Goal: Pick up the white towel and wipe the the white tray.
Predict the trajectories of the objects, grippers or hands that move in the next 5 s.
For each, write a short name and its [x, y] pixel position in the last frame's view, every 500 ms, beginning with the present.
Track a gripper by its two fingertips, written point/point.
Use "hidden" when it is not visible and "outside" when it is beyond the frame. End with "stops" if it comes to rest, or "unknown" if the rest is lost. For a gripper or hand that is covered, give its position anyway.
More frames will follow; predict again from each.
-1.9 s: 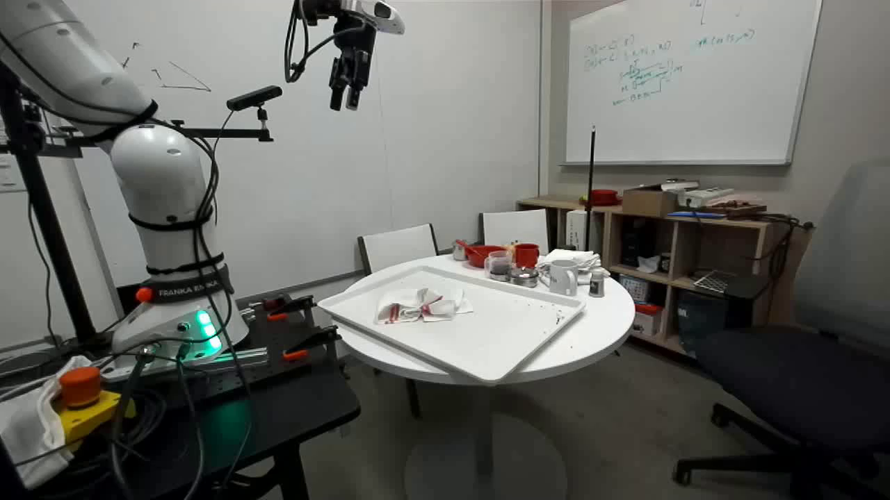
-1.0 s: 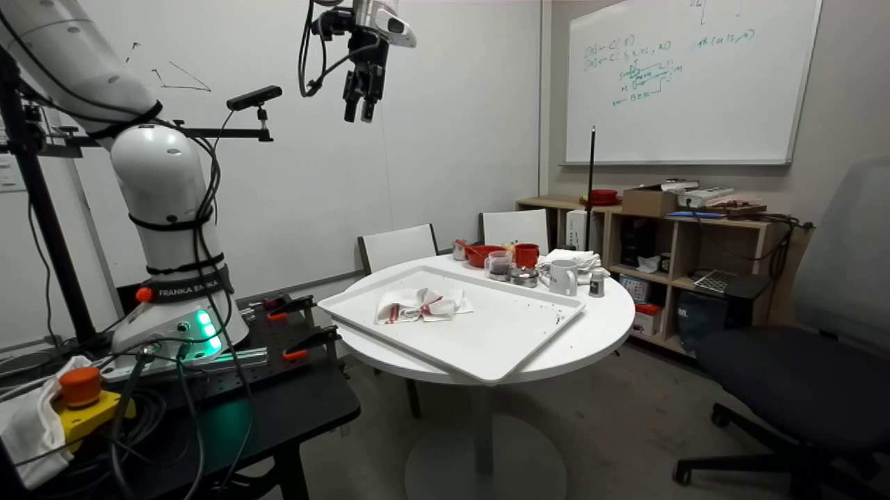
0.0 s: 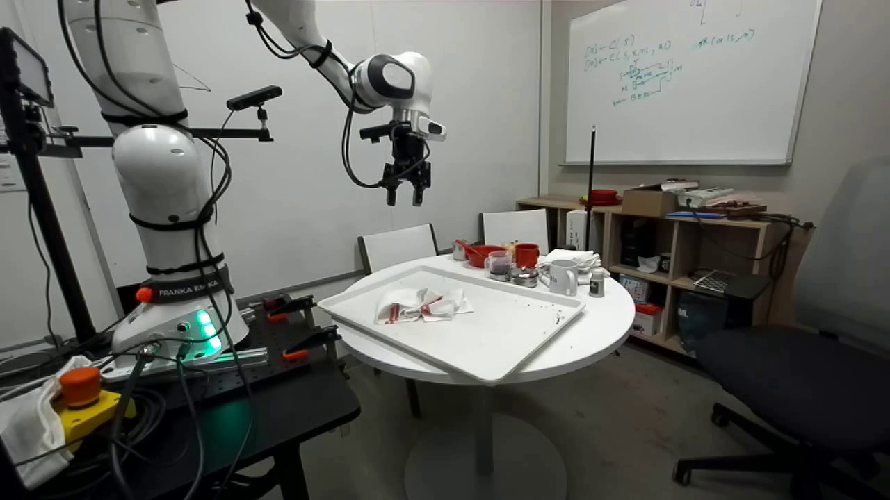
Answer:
gripper: [417, 206]/[393, 206] [430, 226]/[399, 225] [439, 240]/[406, 238] [439, 248]/[405, 244] [439, 252]/[406, 248] [439, 272]/[408, 266] [433, 293]/[402, 288] [443, 306]/[412, 307] [444, 302]/[414, 306] [440, 301]/[411, 304] [431, 310]/[416, 310]

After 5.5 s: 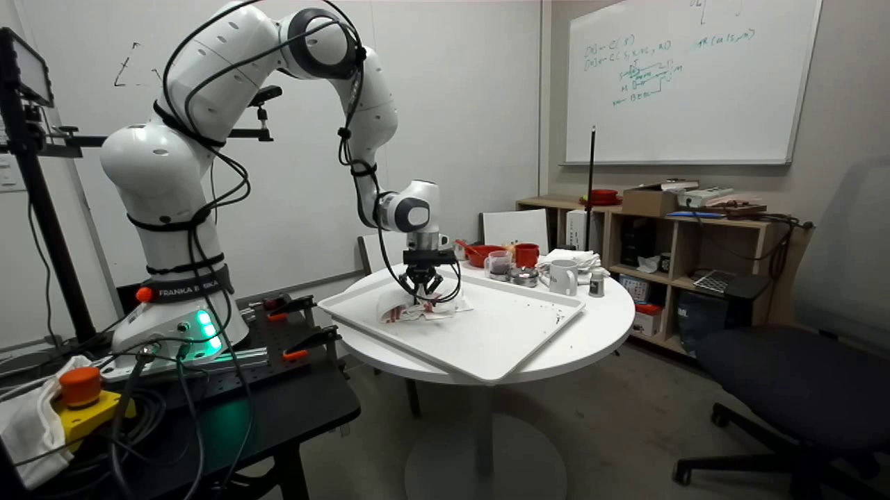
white towel with red stripes: [420, 304] [394, 299] [382, 296] [382, 292] [387, 288] [394, 284] [405, 280] [413, 277] [423, 276] [436, 277] [449, 281]
gripper: [422, 308]/[419, 308] [400, 301]/[398, 301] [390, 298]/[388, 298] [389, 295]/[387, 294] [395, 288]/[393, 288] [403, 282]/[402, 282] [413, 275]/[412, 275] [422, 274]/[420, 275] [432, 275]/[430, 275] [447, 274]/[446, 275] [461, 278]/[459, 278]

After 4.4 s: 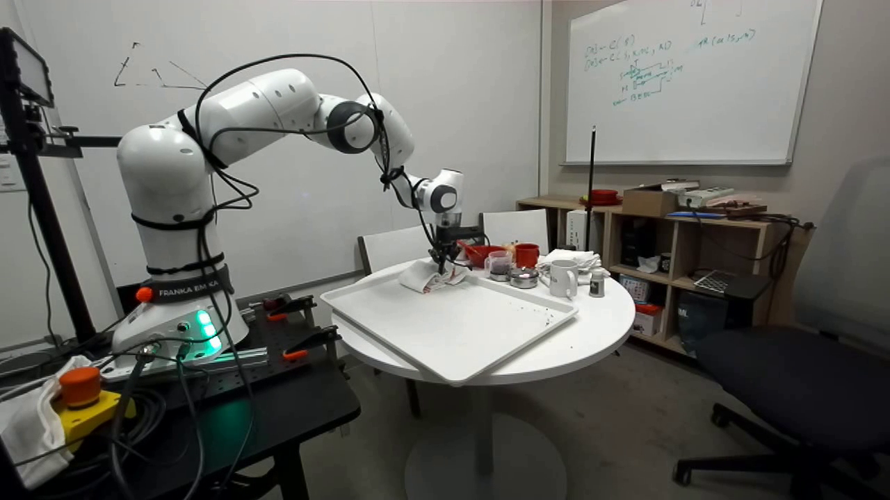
white towel with red stripes: [434, 276] [447, 280] [459, 284] [475, 289] [492, 293] [505, 298] [508, 295] [491, 281] [459, 267] [429, 278] [407, 286]
gripper: [444, 274]/[442, 275] [459, 277]/[457, 277] [471, 282]/[469, 283] [486, 285]/[484, 286] [501, 285]/[499, 286] [518, 287]/[515, 287] [518, 287]/[515, 287] [499, 257]/[496, 258] [458, 245]/[455, 246] [412, 270]/[409, 270] [399, 280]/[397, 279]

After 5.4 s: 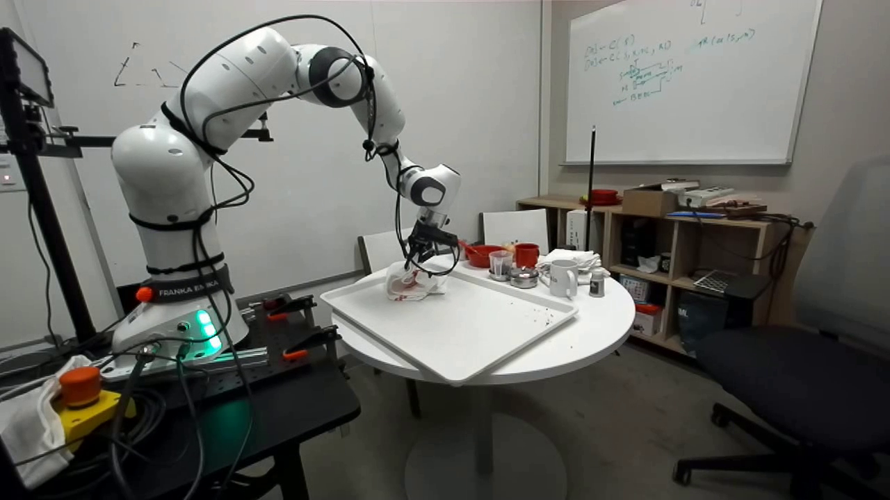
white towel with red stripes: [413, 282] [417, 278] [427, 276] [436, 276] stops
gripper: [410, 273]/[407, 272] [418, 269]/[416, 268] [429, 273]/[427, 273] [442, 274]/[440, 273] stops

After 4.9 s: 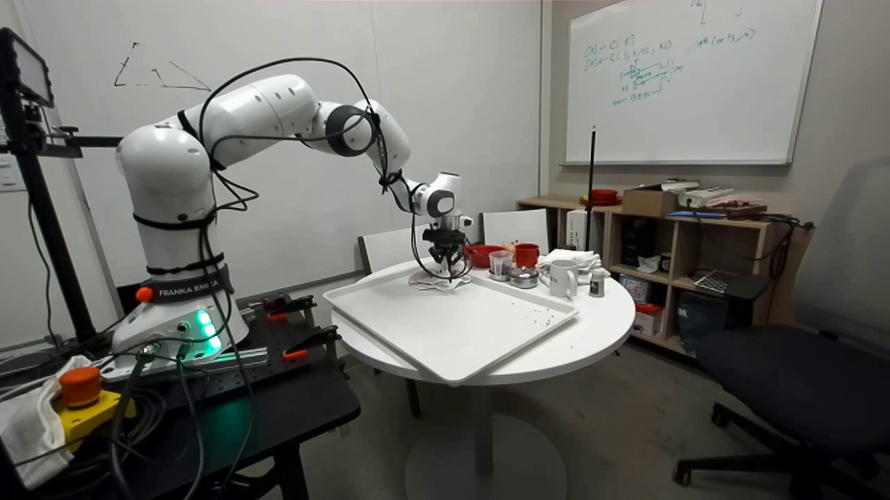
white towel with red stripes: [438, 278] [440, 278] [442, 278] [443, 278] [446, 280] [453, 283] [461, 287] [470, 291] [483, 297] [493, 302] [502, 305]
gripper: [447, 275]/[445, 275] [449, 276]/[447, 276] [451, 276]/[449, 276] [452, 276]/[450, 276] [455, 278]/[453, 277] [462, 281]/[460, 281] [474, 285]/[472, 285] [483, 290]/[481, 289] [495, 294]/[493, 294] [506, 299]/[503, 298] [517, 303]/[515, 302]

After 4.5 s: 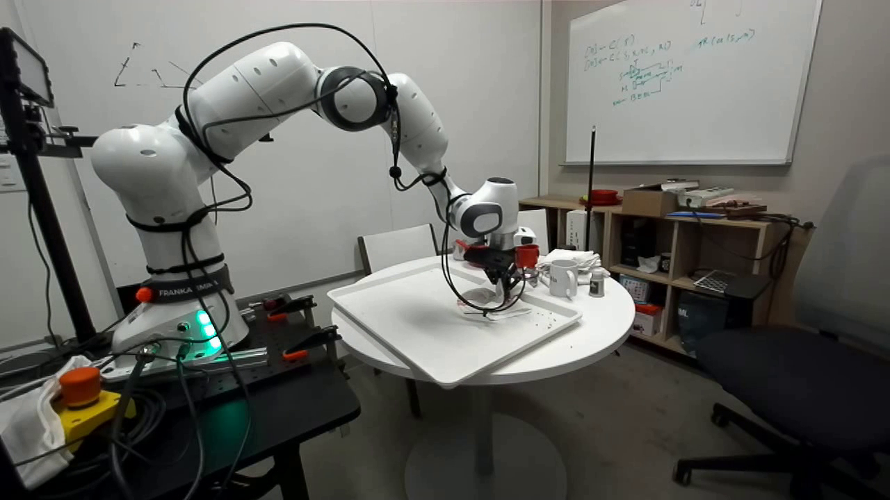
white towel with red stripes: [492, 301] [501, 305] [510, 308] [517, 308] [517, 292] [510, 267] [477, 235] [434, 231] [409, 236] [405, 242] [404, 251]
gripper: [505, 299]/[503, 298] [516, 303]/[514, 302] [529, 307]/[526, 306] [532, 305]/[529, 304] [527, 283]/[525, 282] [506, 240]/[504, 239] [467, 206]/[465, 205] [420, 207]/[418, 207] [396, 212]/[394, 212] [394, 216]/[392, 216] [400, 232]/[398, 232]

